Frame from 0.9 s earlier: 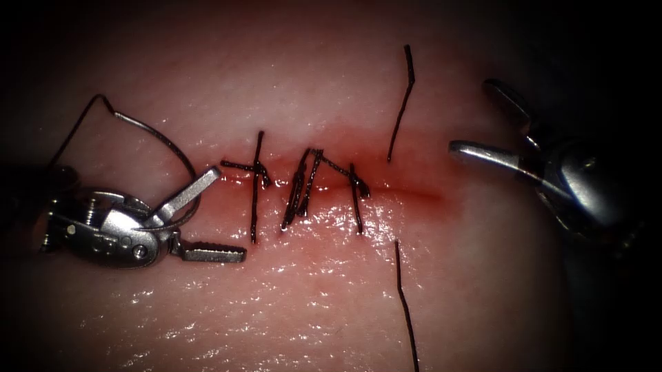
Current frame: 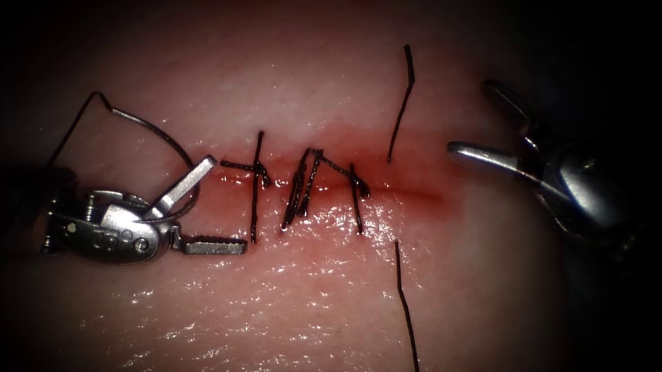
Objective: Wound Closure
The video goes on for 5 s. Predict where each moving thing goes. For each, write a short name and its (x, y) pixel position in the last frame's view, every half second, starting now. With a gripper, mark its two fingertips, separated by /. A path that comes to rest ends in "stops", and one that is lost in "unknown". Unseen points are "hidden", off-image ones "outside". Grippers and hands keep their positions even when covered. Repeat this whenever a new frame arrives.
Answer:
curved suture needle: (164, 164) (149, 148) (138, 140) (131, 152) (124, 159) (125, 175) (126, 182) (127, 185) stops
left gripper: (212, 160)/(245, 247) (188, 145)/(225, 238) (169, 148)/(205, 251) (143, 184)/(177, 293) (97, 214)/(105, 333) (54, 233)/(39, 357) (102, 219)/(86, 351) (173, 197)/(160, 337) (230, 179)/(220, 325) outside outside
right gripper: (485, 83)/(449, 148) (484, 82)/(447, 147) (483, 83)/(446, 149) (480, 87)/(443, 153) (472, 89)/(434, 156) (470, 91)/(432, 160) (471, 92)/(434, 161) (473, 92)/(437, 162) stops

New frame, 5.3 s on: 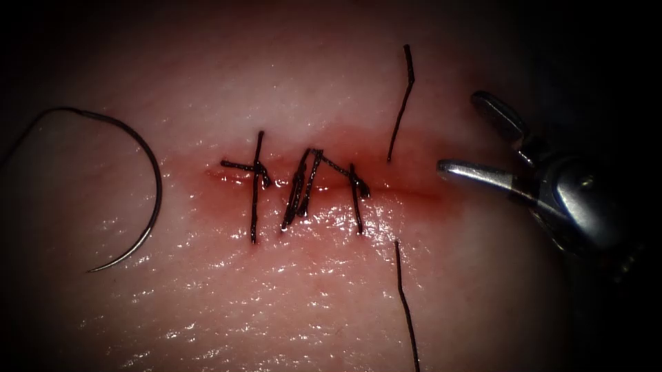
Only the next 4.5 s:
left gripper: outside outside (165, 0)/(204, 74) (202, 51)/(230, 144) (262, 137)/(272, 260) (321, 205)/(317, 323) (380, 260)/(362, 350) (435, 317)/(409, 371) (473, 357)/(448, 371) (463, 370)/(447, 371)
right gripper: (475, 96)/(438, 166) (475, 95)/(438, 166) (477, 97)/(440, 167) (482, 100)/(448, 171) (488, 103)/(458, 174) (491, 105)/(464, 177) (492, 106)/(466, 178) (494, 108)/(469, 180) (491, 119)/(467, 191) (490, 122)/(467, 193)

